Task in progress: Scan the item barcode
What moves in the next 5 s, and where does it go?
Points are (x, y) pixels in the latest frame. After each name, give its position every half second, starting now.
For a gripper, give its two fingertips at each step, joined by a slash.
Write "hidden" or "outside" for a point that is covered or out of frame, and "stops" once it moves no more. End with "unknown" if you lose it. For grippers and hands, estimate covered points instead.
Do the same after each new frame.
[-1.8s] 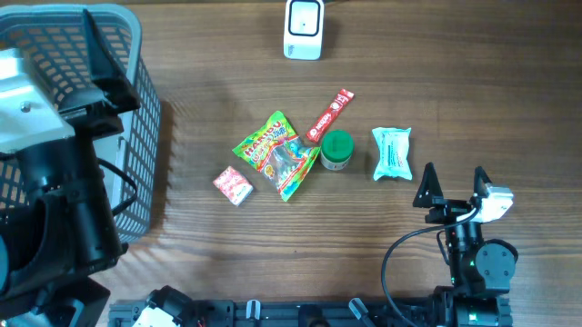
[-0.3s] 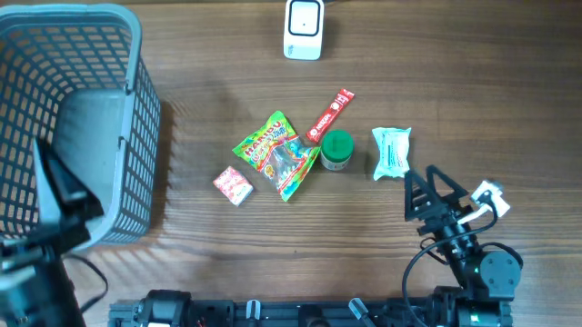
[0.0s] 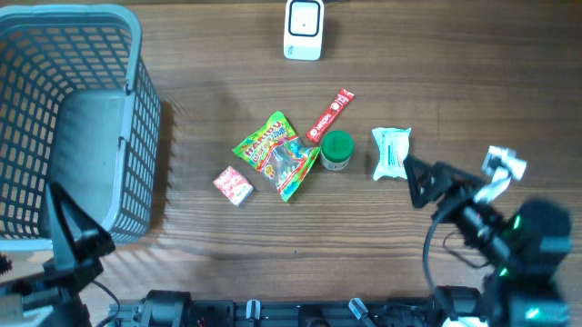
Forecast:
robot's left gripper: outside/(49, 182) outside/(65, 183) outside/(63, 211) outside/(77, 205) (11, 221)/(96, 198) (25, 217)/(107, 196) (88, 192)/(155, 185) (160, 181)/(212, 192) (108, 203)/(156, 182) (146, 191)/(199, 192) (172, 199)/(218, 203)
robot's right gripper: (407, 158)/(436, 164) (394, 137)/(430, 157) (334, 140)/(378, 152) (325, 129)/(365, 144) (322, 148)/(351, 158) (324, 152)/(353, 158) (315, 148)/(344, 153) (315, 144)/(346, 149) (316, 144)/(346, 150) (317, 136)/(347, 140) (323, 147)/(354, 151)

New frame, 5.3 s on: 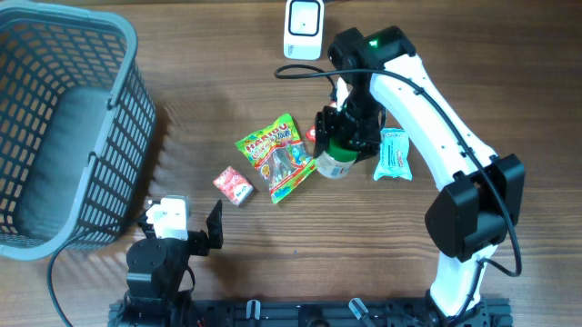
green-lidded jar: (337, 158) (316, 94) (315, 65) (315, 36) (315, 13) hidden (580, 143) stops
teal wipes packet: (392, 153) (392, 153) (392, 153) (392, 153) (392, 153) (392, 153) (392, 153) (392, 153) (392, 153) (387, 154) (360, 156)
robot's right gripper: (317, 157)/(348, 162) (298, 88)/(327, 90) outside outside outside (563, 61)/outside outside outside (397, 70)/(447, 80) (374, 148)/(412, 144) (396, 153)/(405, 152)

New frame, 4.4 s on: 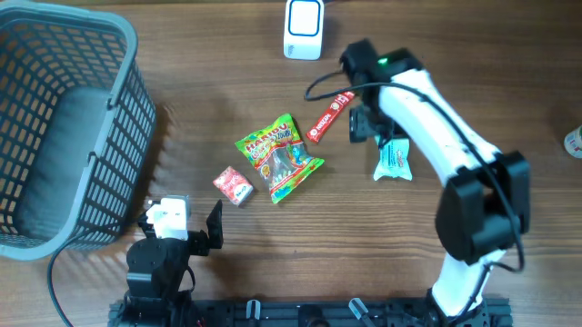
teal wipes packet: (392, 153) (365, 156) (339, 158) (289, 144) (302, 137) (368, 141) (375, 139) (386, 128) (356, 126) (302, 134) (283, 118)
robot's right gripper: (370, 140)/(411, 137) (387, 151)/(405, 148) (350, 146)/(355, 145) (277, 133)/(279, 133) (294, 129)/(296, 128) (352, 145)/(391, 135) (356, 145)/(392, 139) (387, 134)/(393, 134) (350, 141)/(352, 141) (304, 152)/(305, 151) (279, 154)/(278, 153)

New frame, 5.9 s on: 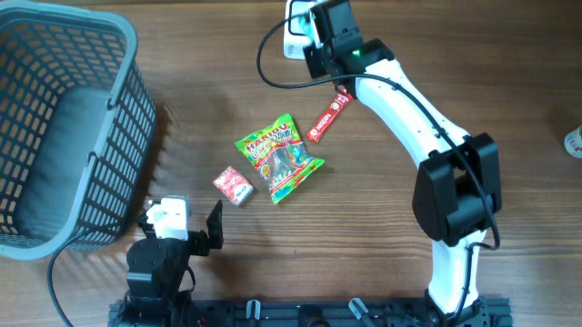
teal wipes packet: (310, 25) (316, 22) (322, 19) hidden (416, 74) (550, 95) stops
red Nescafe stick sachet: (329, 115) (329, 115) (329, 115) (329, 115) (329, 115) (329, 115) (329, 115) (329, 115) (329, 115) (329, 115) (314, 110)
robot's right gripper: (323, 45)/(325, 44) (326, 35)/(328, 34) (324, 30)/(325, 29) (324, 34)/(326, 32) (425, 73)/(427, 72) (564, 93)/(566, 94) (525, 69)/(562, 98) (343, 85)/(380, 106) (319, 100)/(347, 120) (324, 113)/(334, 120) (340, 134)/(340, 134)

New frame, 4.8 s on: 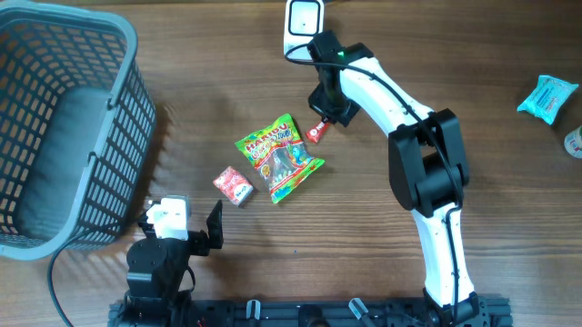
red Nescafe stick sachet: (329, 115) (298, 104) (267, 93) (218, 91) (197, 101) (255, 83) (295, 56) (295, 45) (301, 41) (428, 75) (520, 136)
robot's right gripper: (331, 120)/(331, 121) (316, 123)/(317, 123) (262, 97)/(262, 97) (212, 89)/(211, 88) (193, 109)/(192, 108) (263, 79)/(264, 78) (294, 52)/(295, 52) (282, 28)/(283, 28) (298, 44)/(299, 45) (435, 68)/(435, 68) (533, 128)/(536, 131)

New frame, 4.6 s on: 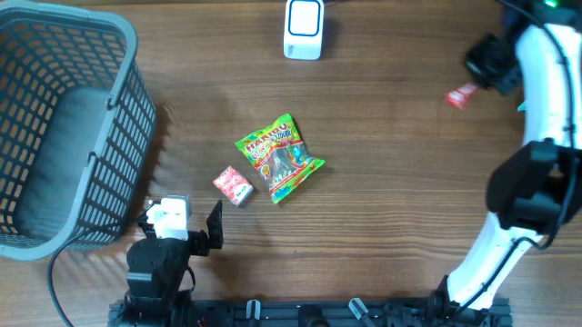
red Nescafe stick sachet: (478, 84) (536, 154) (536, 154) (536, 154) (536, 154) hidden hidden (536, 154) stops
green Haribo candy bag: (279, 157) (279, 157) (279, 157) (279, 159) (281, 160) (310, 133) (355, 89) (375, 23) (336, 2) hidden (353, 5)
robot's right gripper: (487, 86)/(487, 86) (522, 120)/(546, 142) (377, 83)/(419, 92) (272, 158)/(307, 139) (285, 165)/(286, 165) (325, 155)/(326, 155) (350, 131)/(351, 131) (372, 22)/(373, 22) outside outside (341, 16)/(342, 15)

